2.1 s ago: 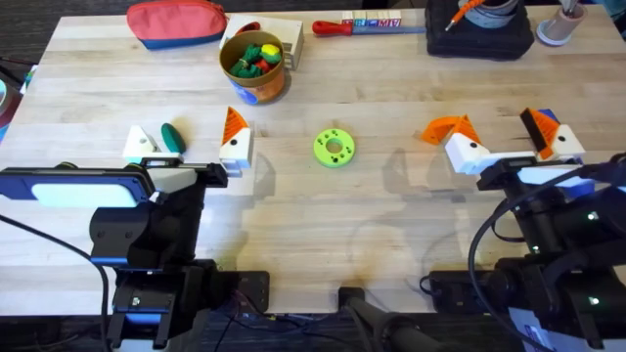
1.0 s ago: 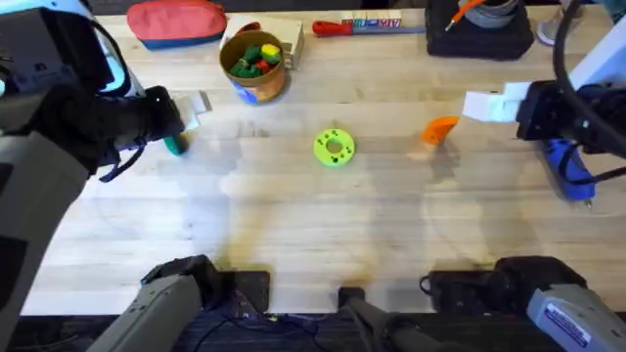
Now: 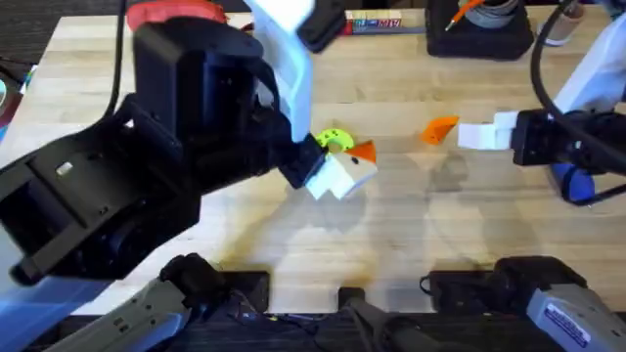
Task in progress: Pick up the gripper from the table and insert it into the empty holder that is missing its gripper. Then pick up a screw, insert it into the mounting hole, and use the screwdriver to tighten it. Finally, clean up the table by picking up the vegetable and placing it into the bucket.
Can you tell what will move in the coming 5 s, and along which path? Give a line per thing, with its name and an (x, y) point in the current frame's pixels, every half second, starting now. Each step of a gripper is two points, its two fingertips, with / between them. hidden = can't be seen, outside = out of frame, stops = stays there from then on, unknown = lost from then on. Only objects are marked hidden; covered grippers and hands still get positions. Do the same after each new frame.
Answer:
orange gripper finger: (440, 129) (440, 129) (440, 129) (440, 129) (440, 129) (440, 129) (440, 129) (441, 126) (455, 111) (468, 96) (358, 132)
left gripper: (315, 87)/(373, 141) (319, 80)/(377, 132) (302, 120)/(349, 170) (301, 136)/(344, 182) (301, 136)/(344, 182) (302, 136)/(345, 182) (306, 140)/(349, 183) (310, 143)/(352, 188) stops
right gripper: (460, 138)/(463, 134) (458, 179)/(460, 175) (458, 187)/(460, 183) (458, 187)/(460, 183) (456, 178)/(458, 173) (448, 141)/(450, 133) (437, 138)/(436, 124) (439, 131)/(437, 123) (456, 116)/(454, 107) (472, 101)/(471, 92) (365, 138)/(362, 125)

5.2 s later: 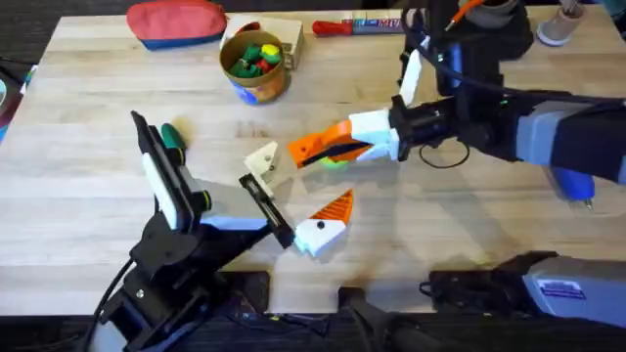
orange gripper finger: (314, 147) (302, 154) (289, 158) (281, 157) (276, 153) (277, 153) (281, 156) stops
left gripper: (310, 143)/(352, 188) (310, 143)/(352, 188) (310, 144)/(351, 188) (305, 141)/(347, 182) (300, 137)/(342, 174) (300, 138)/(343, 175) (304, 143)/(347, 180) stops
right gripper: (322, 153)/(319, 138) (310, 159)/(306, 144) (296, 164)/(291, 149) (286, 162)/(279, 147) (277, 158)/(269, 143) (278, 159)/(265, 141) (284, 163)/(264, 139) (293, 164)/(272, 139) (308, 160)/(293, 142) (323, 156)/(314, 144) (332, 158)/(327, 150)

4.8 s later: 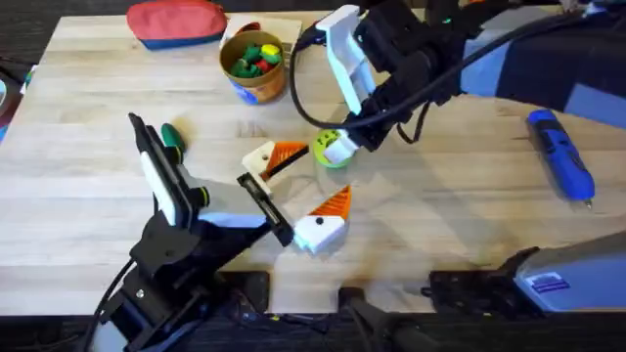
right gripper: (332, 154)/(327, 146) (333, 161)/(327, 154) (333, 161)/(329, 156) (333, 160)/(331, 157) (338, 151)/(336, 148) (340, 127)/(338, 124) (308, 116)/(305, 113) (273, 141)/(270, 138) (267, 152)/(264, 149) stops

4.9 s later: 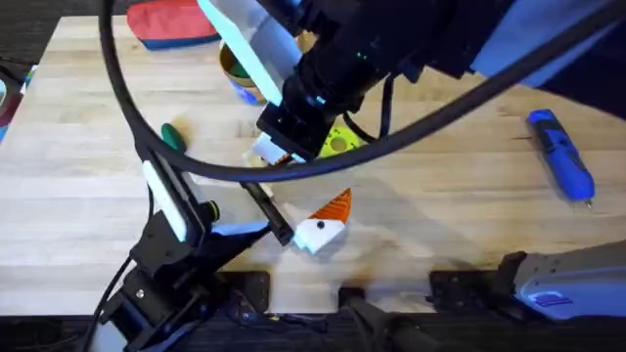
orange gripper finger: (285, 155) (285, 155) hidden (285, 155) hidden (286, 157) (302, 175) stops
small black screw: hidden hidden hidden hidden hidden (267, 157) (282, 175) stops
left gripper: (309, 146)/(350, 188) (309, 146)/(350, 188) (309, 146)/(350, 188) (309, 146)/(350, 188) (309, 146)/(350, 188) (310, 147)/(349, 186) (326, 163)/(332, 169) stops
right gripper: (267, 156)/(264, 154) (267, 156)/(264, 154) (267, 157)/(265, 154) (266, 162)/(262, 153) (270, 170)/(264, 143) (353, 124)/(379, 101) (430, 153)/(467, 125) (458, 104)/(464, 97) (496, 103)/(498, 94) (513, 117)/(523, 108) (527, 133)/(545, 125)

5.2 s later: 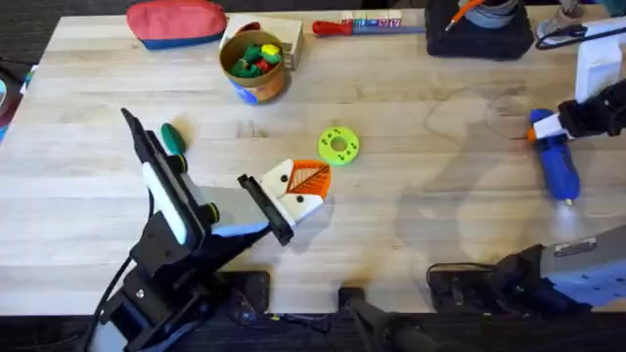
blue electric screwdriver: (555, 156) (570, 123) (556, 69) (408, 46) (312, 59) (288, 67) (278, 75) (277, 73) (277, 68) (278, 70) (277, 77)
right gripper: (531, 138)/(553, 131) (563, 102)/(586, 105) (557, 38)/(575, 49) (400, 26)/(415, 15) (285, 38)/(314, 14) (255, 45)/(284, 18) (245, 57)/(273, 30) (244, 55)/(271, 29) (244, 48)/(271, 24) (244, 50)/(272, 24) (244, 59)/(271, 34)

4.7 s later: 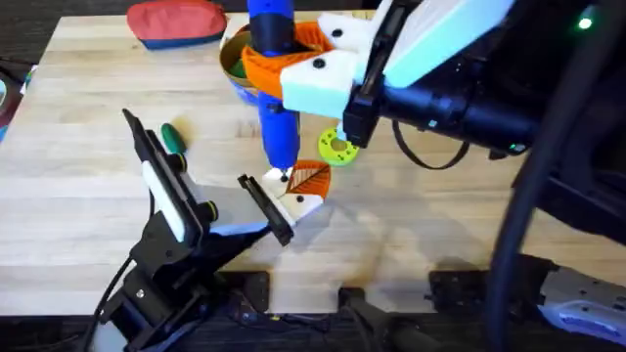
orange gripper finger: (306, 177) (306, 177) (306, 177) (306, 177) (306, 177) (306, 177) (306, 177) (293, 164) (246, 138) hidden hidden
small black screw: (284, 178) (284, 178) (284, 178) (284, 178) (284, 178) (284, 178) (284, 178) (273, 164) (225, 141) hidden hidden
blue electric screwdriver: (277, 76) (277, 78) (279, 74) (278, 66) (278, 57) (359, 57) (440, 61) hidden (412, 99) stops
left gripper: (329, 164)/(331, 166) (329, 164)/(331, 166) (329, 164)/(331, 166) (329, 164)/(331, 166) (329, 164)/(331, 166) (329, 164)/(331, 166) (329, 164)/(331, 166) (317, 153)/(343, 180) (271, 125)/(324, 156) (169, 103)/(232, 124) (154, 100)/(201, 125)
right gripper: (244, 58)/(271, 32) (244, 61)/(271, 35) (246, 55)/(273, 30) (245, 45)/(273, 21) (245, 35)/(273, 11) (336, 53)/(351, 29) (416, 91)/(417, 69) (396, 123)/(400, 75) (388, 117)/(416, 51) (384, 106)/(429, 40) (377, 112)/(420, 46)

